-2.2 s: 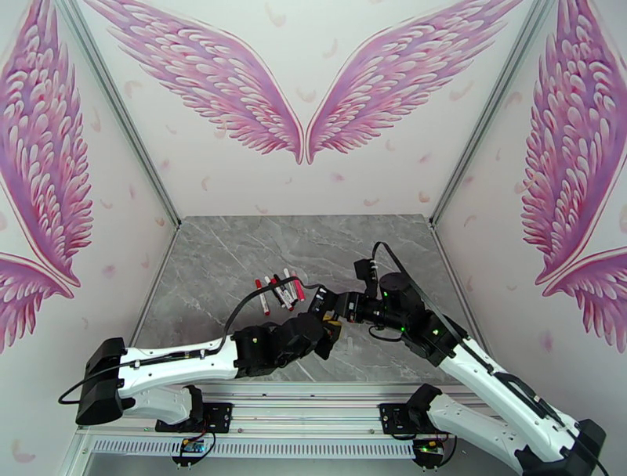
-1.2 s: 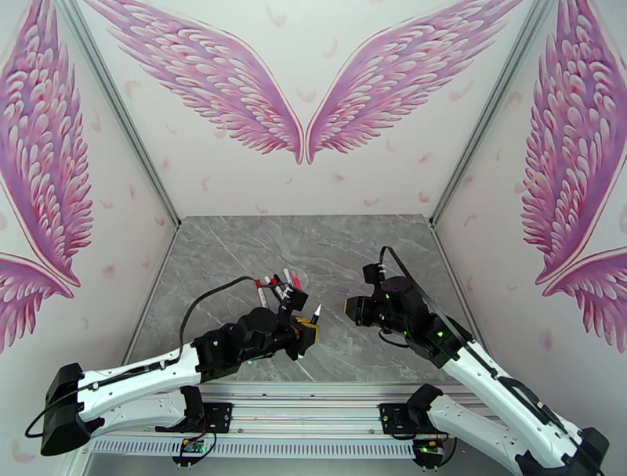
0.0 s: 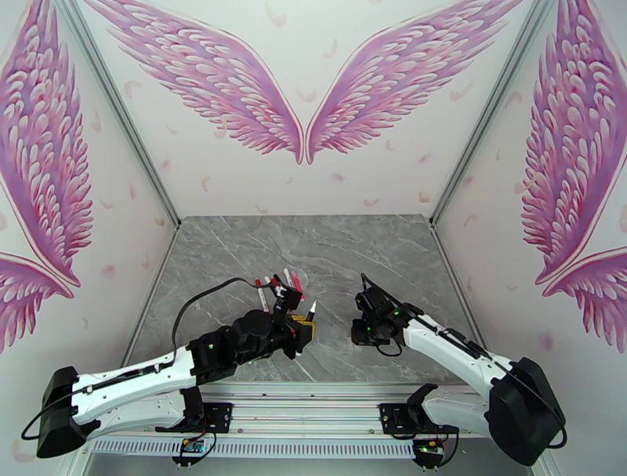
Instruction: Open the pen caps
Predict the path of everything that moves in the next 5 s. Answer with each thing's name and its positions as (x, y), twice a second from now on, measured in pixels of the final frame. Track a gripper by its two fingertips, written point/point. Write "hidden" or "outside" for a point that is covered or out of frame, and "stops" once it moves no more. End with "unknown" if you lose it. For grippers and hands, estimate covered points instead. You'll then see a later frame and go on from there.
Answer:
black marker with white tip: (306, 329) (306, 329) (306, 329) (307, 331) (308, 332) (309, 332) (309, 332) (309, 332) (297, 329) (276, 338) hidden
left gripper: (304, 326)/(312, 329) (304, 326)/(312, 329) (304, 326)/(312, 329) (305, 328)/(313, 331) (306, 329)/(314, 332) (307, 329)/(315, 332) (307, 329)/(315, 332) (307, 329)/(315, 332) (294, 327)/(302, 329) (273, 335)/(280, 337) (265, 338)/(272, 340)
right gripper: (352, 337)/(358, 338) (351, 339)/(358, 339) (351, 340)/(358, 341) (351, 341)/(358, 341) (350, 341)/(358, 341) (349, 341)/(359, 341) (348, 340)/(360, 340) (348, 340)/(360, 340) (346, 331)/(360, 332) (332, 329)/(354, 327) (326, 329)/(353, 323)

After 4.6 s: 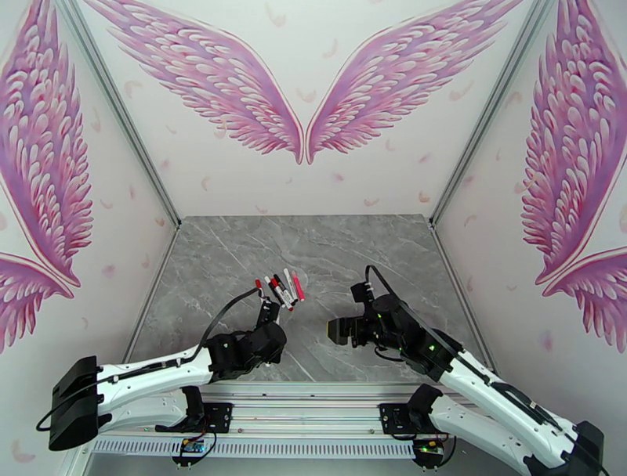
black marker with white tip: (271, 340) hidden hidden hidden hidden (258, 344) stops
left gripper: (268, 337)/(275, 339) (264, 338)/(271, 340) (260, 339)/(267, 341) (256, 340)/(263, 342) (254, 339)/(266, 342) (253, 333)/(271, 336) (250, 329)/(272, 332) (247, 329)/(269, 332) (248, 320)/(268, 321) (249, 309)/(267, 307) (250, 297)/(266, 294)

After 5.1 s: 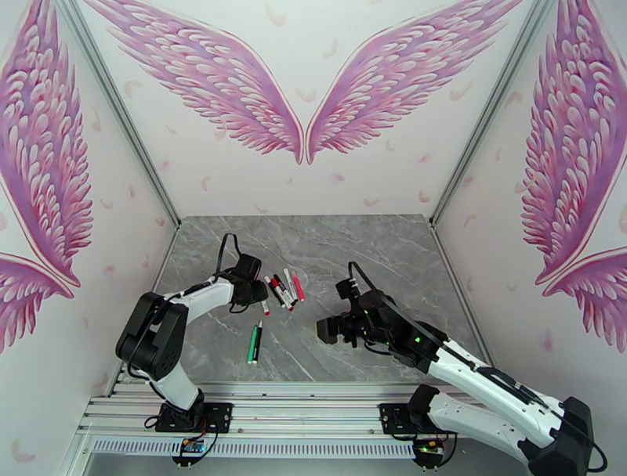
white marker with red end: (263, 298) (263, 298) (263, 298) (259, 299) (254, 298) (275, 305) (300, 313) (311, 319) (320, 323) (325, 325) (325, 326)
red pen cap: hidden hidden hidden hidden hidden hidden (307, 294) (319, 301) (329, 306) (333, 308) hidden
left gripper: (250, 295)/(265, 291) (255, 297)/(269, 293) (258, 298)/(269, 295) (255, 298)/(263, 296) (250, 297)/(258, 296) (271, 303)/(279, 304) (296, 310)/(304, 313) (308, 316)/(315, 320) (317, 320)/(324, 324) (322, 323)/(328, 326) (322, 323)/(329, 327)
right gripper: (317, 328)/(343, 321) (315, 327)/(341, 320) (315, 328)/(341, 320) (315, 330)/(340, 322) (312, 331)/(338, 323) (315, 314)/(340, 311) (320, 300)/(345, 301) (322, 300)/(345, 302) (324, 300)/(346, 303) (326, 302)/(345, 306) (329, 304)/(340, 308)

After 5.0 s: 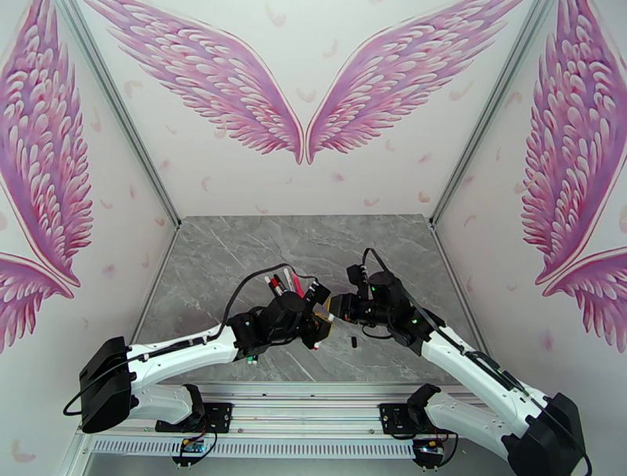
white marker with red end: (325, 326) (327, 325) (327, 326) (326, 328) (327, 333) (308, 327) (303, 324) stops
left gripper: (322, 323)/(329, 327) (319, 319)/(334, 328) (319, 320)/(335, 330) (321, 324)/(332, 330) (325, 329)/(333, 333) (307, 322)/(315, 326) (302, 320)/(310, 323) stops
right gripper: (329, 304)/(340, 308) (330, 304)/(339, 308) (330, 305)/(339, 310) (330, 306)/(339, 310) (341, 296)/(347, 301) (346, 298)/(352, 303) (354, 314)/(361, 317) (358, 327)/(365, 328) (358, 335)/(365, 336) stops

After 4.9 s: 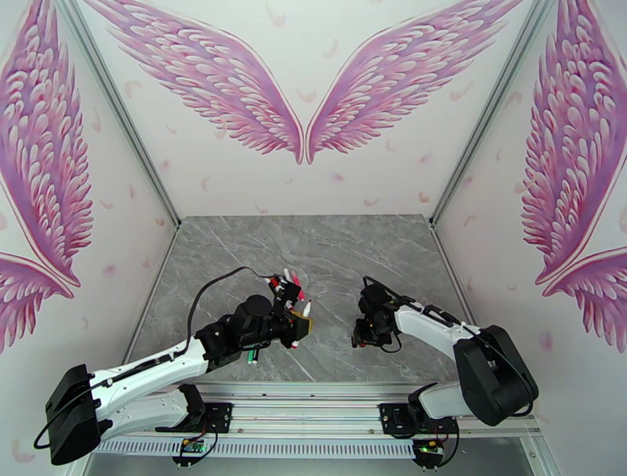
white marker with red end: (303, 324) (303, 324) (303, 324) (298, 327) (285, 332) (277, 336) (273, 339) (267, 343) stops
left gripper: (301, 320)/(309, 323) (301, 320)/(309, 323) (301, 320)/(309, 323) (296, 322)/(304, 325) (282, 328)/(290, 331) (274, 333)/(282, 335) (270, 337)/(277, 339) (265, 340)/(272, 342) (262, 339)/(274, 342) (261, 321)/(275, 322) (262, 305)/(276, 303)
right gripper: (357, 339)/(367, 339) (356, 338)/(366, 338) (354, 337)/(366, 337) (350, 332)/(364, 332) (340, 326)/(360, 325) (335, 328)/(359, 324) (336, 329)/(360, 325) (335, 329)/(360, 325) (335, 331)/(360, 327) (338, 328)/(362, 325) (341, 326)/(366, 324)

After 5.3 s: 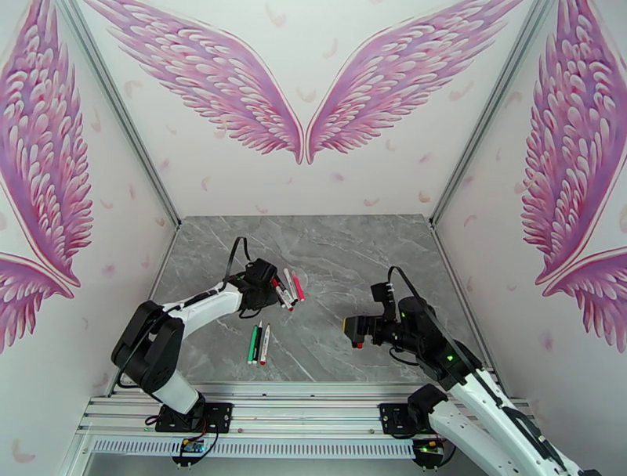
black marker with white cap: (275, 292) (275, 292) (275, 293) (273, 293) (269, 294) (265, 296) (275, 294) (307, 307) (323, 318) stops
left gripper: (264, 297)/(277, 293) (265, 295)/(278, 291) (267, 294)/(279, 289) (268, 293)/(279, 288) (265, 294)/(274, 291) (262, 295)/(269, 293) (271, 293)/(278, 294) (303, 306)/(309, 309) (318, 317)/(325, 321) stops
right gripper: (344, 325)/(368, 323) (344, 326)/(368, 324) (344, 327)/(368, 325) (344, 328)/(368, 326) (343, 328)/(368, 326) (343, 328)/(367, 325) (338, 313)/(362, 312) (332, 296)/(356, 299) (330, 291)/(352, 296) (329, 293)/(348, 298) (329, 294)/(343, 300)

